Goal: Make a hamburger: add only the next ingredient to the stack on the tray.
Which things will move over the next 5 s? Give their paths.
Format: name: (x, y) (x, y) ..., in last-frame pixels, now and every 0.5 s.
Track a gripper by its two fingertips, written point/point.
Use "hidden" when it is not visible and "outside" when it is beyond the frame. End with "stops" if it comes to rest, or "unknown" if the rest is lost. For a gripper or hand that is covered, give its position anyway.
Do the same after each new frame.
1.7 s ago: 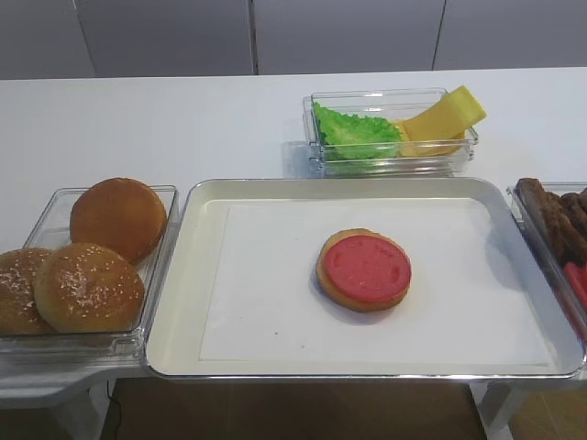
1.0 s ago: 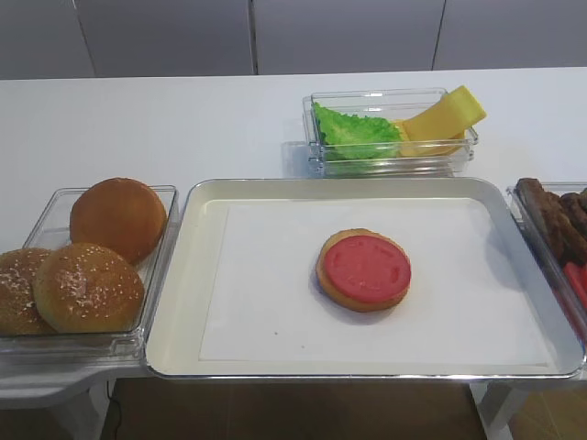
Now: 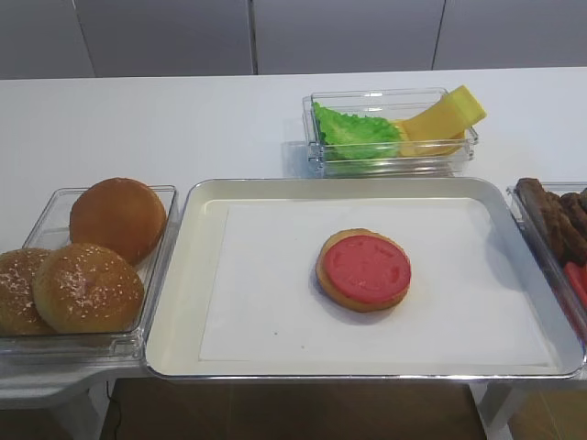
brown meat patty: (543, 218) (543, 218) (543, 218) (543, 218) (543, 218) (545, 219) (548, 219) (501, 211) (453, 202) (407, 194) (407, 204)
robot's right gripper: outside outside/(544, 75) outside (539, 119)/(585, 118) (512, 183)/(551, 177) (517, 199)/(547, 193) (528, 196)/(539, 194) (532, 160)/(543, 158) (506, 97)/(518, 95) (394, 170)/(405, 166) (378, 202)/(388, 197)

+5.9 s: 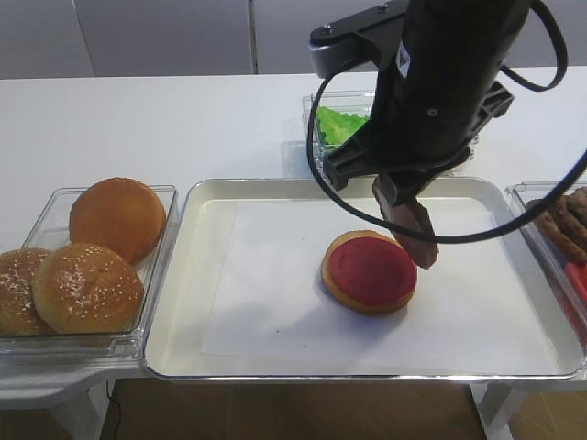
brown meat patty: (405, 222) (403, 227) (398, 234) (383, 250) (360, 270) stops
robot's right gripper: (389, 198)/(399, 193) (387, 205)/(397, 200) (383, 207)/(396, 200) (363, 219)/(403, 201) (355, 223)/(408, 199) (432, 179)/(486, 166) outside outside outside stops

